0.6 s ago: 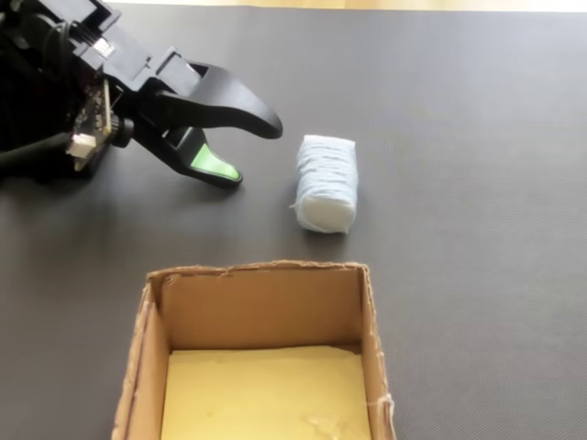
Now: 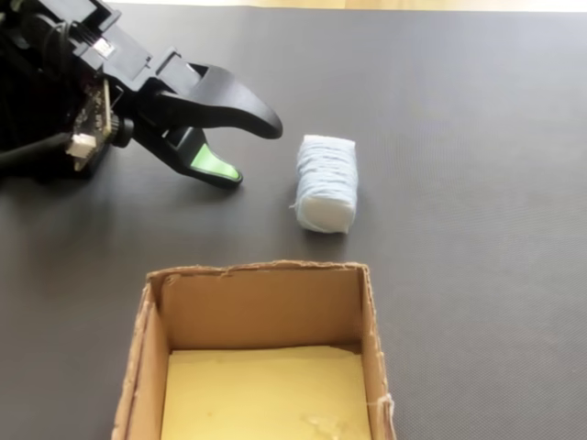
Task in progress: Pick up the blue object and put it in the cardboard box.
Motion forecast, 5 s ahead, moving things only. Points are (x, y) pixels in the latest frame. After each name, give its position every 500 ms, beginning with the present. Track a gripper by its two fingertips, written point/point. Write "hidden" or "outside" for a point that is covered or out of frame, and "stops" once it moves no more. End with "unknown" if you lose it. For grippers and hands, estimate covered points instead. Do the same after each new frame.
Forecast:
light blue yarn-wrapped block: (327, 183) (327, 183) (327, 183) (327, 183) (327, 183) (327, 183) (327, 183) (330, 185) (336, 177) (329, 114) (303, 116)
black robot gripper: (278, 133)/(239, 181) (279, 132)/(239, 181) (280, 131)/(239, 181) (284, 126)/(246, 174) (289, 122)/(252, 168) (309, 123)/(263, 162) (352, 133)/(283, 158) (382, 176)/(304, 191) (373, 170)/(310, 188) (365, 97)/(316, 135) (337, 96)/(298, 147)

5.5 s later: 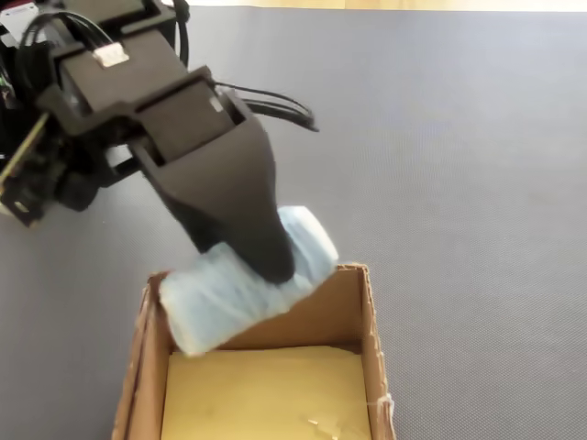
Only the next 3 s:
light blue yarn-wrapped block: (248, 280) (254, 414) (298, 429) stops
black robot gripper: (283, 278)/(264, 295) (267, 264)/(263, 289) (349, 99)/(324, 155) (336, 37)/(305, 99) (295, 108)/(257, 150) (291, 111)/(254, 153) (287, 114)/(251, 156)

